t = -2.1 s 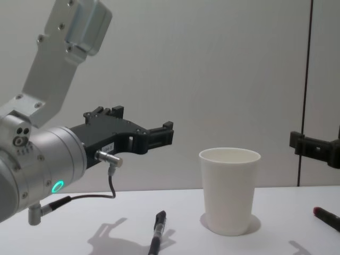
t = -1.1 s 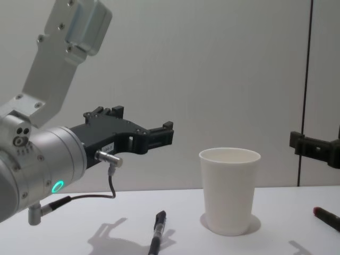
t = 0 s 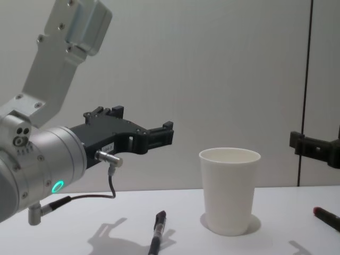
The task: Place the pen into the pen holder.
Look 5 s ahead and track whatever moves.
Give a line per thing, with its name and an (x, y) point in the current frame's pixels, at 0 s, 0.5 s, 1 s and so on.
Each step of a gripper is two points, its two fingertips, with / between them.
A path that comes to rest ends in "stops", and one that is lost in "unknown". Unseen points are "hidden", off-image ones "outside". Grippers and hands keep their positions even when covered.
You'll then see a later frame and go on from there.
right gripper: (293, 139)/(339, 131) (293, 139)/(339, 131) (293, 139)/(339, 131) (294, 148)/(339, 140) (318, 154)/(339, 148) (316, 166)/(339, 159) (315, 177)/(339, 171) (312, 189)/(339, 182) (310, 199)/(339, 191) (308, 207)/(339, 198) (306, 214)/(339, 205)

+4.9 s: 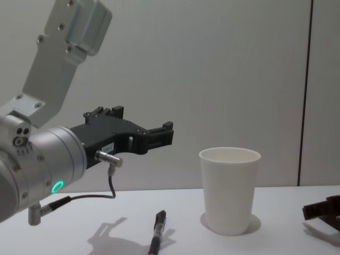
black marker with red ends: (339, 229) (339, 229) (339, 229) (339, 230) (339, 224) (337, 216) (331, 186) (324, 140) (314, 123) (282, 104) (245, 80)
right gripper: (306, 213)/(339, 205) (305, 217)/(339, 208) (308, 218)/(339, 210) (316, 217)/(331, 212) (316, 209)/(326, 205) (312, 199)/(322, 195) (305, 168)/(314, 164) (298, 120)/(307, 117) (288, 100)/(298, 97) (259, 82)/(269, 79) (224, 59)/(236, 54)

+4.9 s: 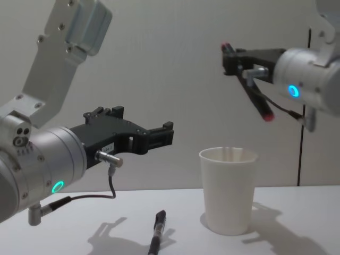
black marker with red ends: (248, 82) (236, 72) (242, 64) (231, 78) (220, 91) (217, 109) (218, 129) (217, 142) (224, 152) (235, 163) (239, 177)
white paper cup: (229, 190) (229, 190) (229, 190) (229, 190) (229, 190) (229, 190) (229, 190) (230, 191) (235, 196) (243, 199) (246, 200)
right gripper: (226, 61)/(238, 56) (215, 50)/(226, 46) (222, 43)/(234, 38) (210, 56)/(223, 51) (199, 70)/(211, 65) (195, 89)/(208, 83) (195, 108)/(208, 101) (195, 122)/(208, 115) (202, 132)/(215, 125) (210, 137)/(227, 130) (207, 138)/(239, 129)

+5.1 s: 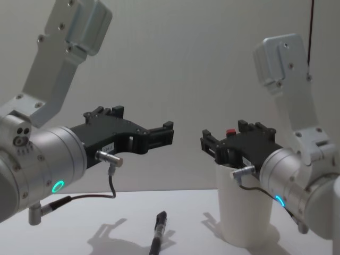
left gripper: (120, 113)/(169, 130) (120, 113)/(169, 130) (120, 113)/(169, 130) (120, 113)/(169, 130) (120, 113)/(169, 130) (120, 113)/(169, 130) (120, 113)/(169, 130) (120, 113)/(169, 130) (120, 113)/(169, 130) (120, 119)/(169, 135) (120, 135)/(169, 147)
right gripper: (206, 138)/(242, 128) (218, 135)/(257, 126) (231, 132)/(271, 123) (244, 129)/(286, 121) (242, 128)/(285, 120) (235, 119)/(277, 114) (272, 115)/(304, 111) (321, 113)/(339, 109) outside outside outside

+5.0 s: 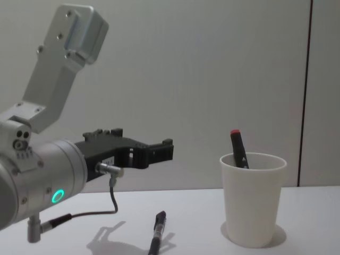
black and clear pen: (157, 238) (157, 238) (157, 238) (157, 238) (157, 238) (157, 238) (157, 238) (157, 238) (157, 238) (158, 238) (165, 237)
left gripper: (120, 135)/(169, 147) (125, 163)/(175, 173) (126, 188)/(177, 201) (130, 201)/(182, 216) (130, 214)/(181, 231) (128, 224)/(180, 242) (127, 232)/(180, 250) (128, 235)/(180, 251) (132, 236)/(180, 251) (142, 240)/(170, 249) (149, 243)/(159, 247)

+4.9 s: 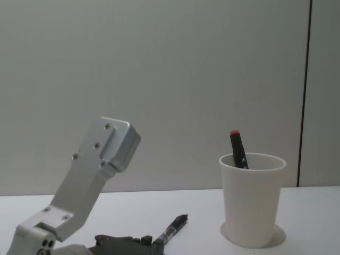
black and clear pen: (165, 237) (165, 237) (164, 237) (153, 204) (142, 146) (132, 80) (132, 51) (151, 51) (159, 44) (160, 37) (160, 36)
left gripper: (149, 243)/(159, 247) (149, 243)/(159, 247) (147, 242)/(158, 246) (138, 210)/(149, 214) (127, 154)/(138, 157) (117, 89)/(128, 92) (115, 61)/(127, 63) (133, 60)/(145, 63) (139, 53)/(152, 56) (141, 46)/(153, 50) (141, 44)/(153, 48)
right gripper: outside outside outside outside outside outside (339, 94)/(339, 106) (301, 55)/(326, 74) (252, 19)/(278, 39) (224, 5)/(247, 29) (226, 14)/(252, 49)

